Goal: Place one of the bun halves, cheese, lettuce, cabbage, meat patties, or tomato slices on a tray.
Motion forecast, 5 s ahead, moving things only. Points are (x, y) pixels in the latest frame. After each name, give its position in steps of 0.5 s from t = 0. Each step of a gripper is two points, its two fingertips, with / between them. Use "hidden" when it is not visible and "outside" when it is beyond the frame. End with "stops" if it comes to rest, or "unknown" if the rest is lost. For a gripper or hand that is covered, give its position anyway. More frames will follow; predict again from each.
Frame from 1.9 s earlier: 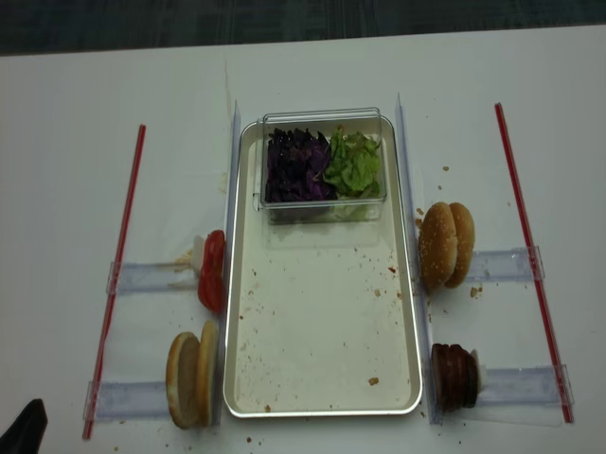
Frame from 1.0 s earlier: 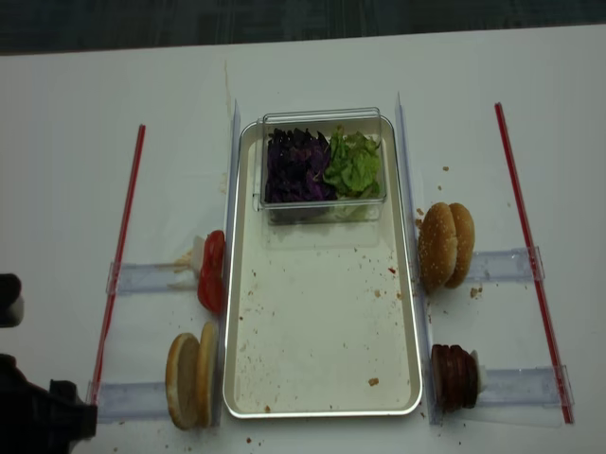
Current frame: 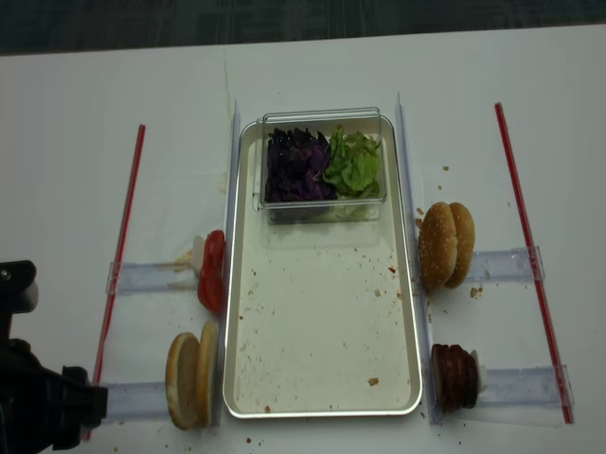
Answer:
plain bottom bun half: (206, 373) (206, 373) (206, 373) (206, 373) (206, 373) (206, 373) (206, 373) (206, 373) (205, 373) (203, 367) (199, 354)
robot's left gripper: (8, 413)/(63, 407) (14, 385)/(66, 378) (64, 383)/(114, 377) (158, 341)/(208, 345) (195, 341)/(244, 345) (193, 347)/(242, 352) (196, 360)/(243, 367) (199, 361)/(231, 366) (203, 361)/(215, 364) (204, 359)/(213, 361) (198, 334)/(207, 336)

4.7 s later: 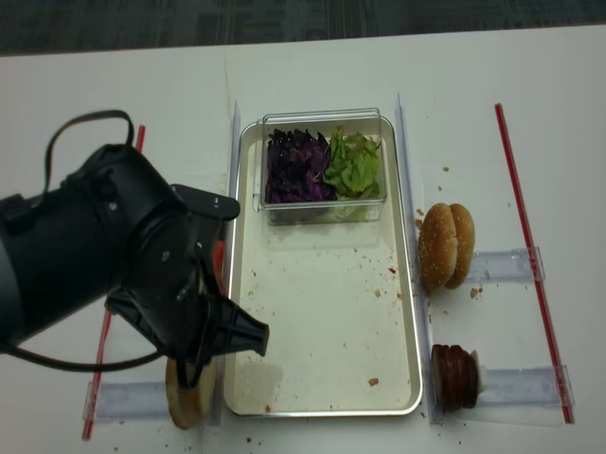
plain bottom bun half: (203, 364) (195, 346) (188, 329) (179, 313) (193, 294) (257, 274) (301, 271) (317, 279) (316, 296) (312, 304) (307, 306)
robot's left gripper: (203, 348)/(212, 350) (193, 330)/(203, 331) (190, 316)/(199, 318) (153, 298)/(162, 299) (191, 290)/(199, 291) (290, 256)/(298, 255) (346, 251)/(353, 250) (339, 278)/(346, 276) (337, 289)/(343, 288) (335, 296)/(345, 294) (317, 297)/(362, 289)

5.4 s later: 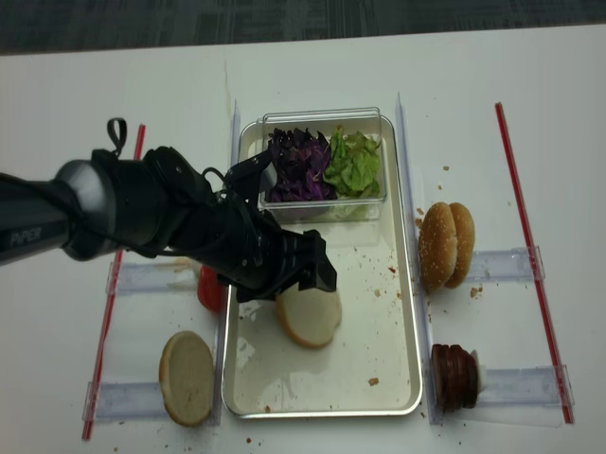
plain bottom bun half: (308, 308) (313, 310) (318, 311) (324, 312) stops
robot's left gripper: (314, 297)/(363, 287) (314, 296)/(363, 286) (318, 270)/(369, 261) (318, 243)/(372, 236) (247, 268)/(304, 273) (178, 275)/(237, 289) (137, 268)/(198, 278) (68, 264)/(131, 267) (29, 269)/(93, 263) outside/(62, 248) outside/(8, 233)

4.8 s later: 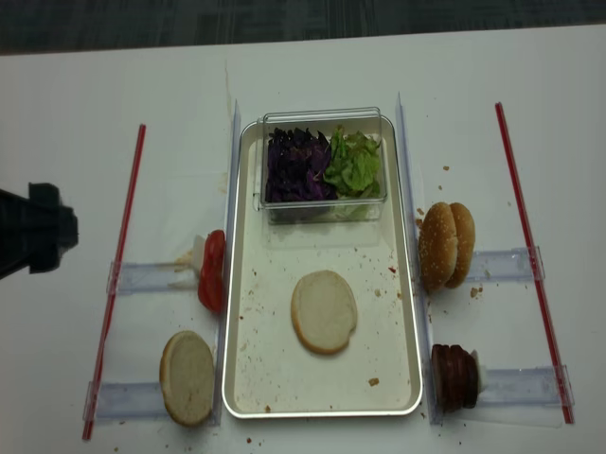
robot's left gripper: outside/(31, 232) outside outside/(9, 333) outside/(25, 348) outside/(13, 403) outside/(4, 414) outside/(6, 415) outside outside outside outside

